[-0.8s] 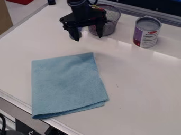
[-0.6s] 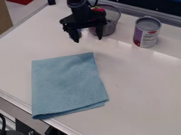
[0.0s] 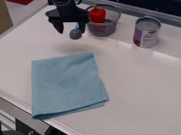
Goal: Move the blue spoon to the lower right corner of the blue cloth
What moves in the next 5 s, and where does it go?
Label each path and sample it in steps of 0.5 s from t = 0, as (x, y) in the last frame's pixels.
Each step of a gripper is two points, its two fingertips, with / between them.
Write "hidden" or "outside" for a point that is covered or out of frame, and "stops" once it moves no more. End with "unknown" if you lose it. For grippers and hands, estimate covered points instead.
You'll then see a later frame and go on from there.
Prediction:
blue spoon with gray bowl: (77, 30) (77, 30) (77, 30) (77, 30) (77, 30) (74, 28) (67, 21) (62, 16) (86, 39) (113, 66) (133, 90)
black robot gripper: (61, 34)/(82, 33) (61, 34)/(80, 36) (61, 34)/(79, 37) (63, 33)/(81, 35) (64, 32)/(82, 35) (65, 33)/(78, 35) (58, 27)/(72, 27) (52, 23)/(67, 22) (75, 47)/(93, 45) (102, 75)/(122, 74) (120, 99)/(143, 100)

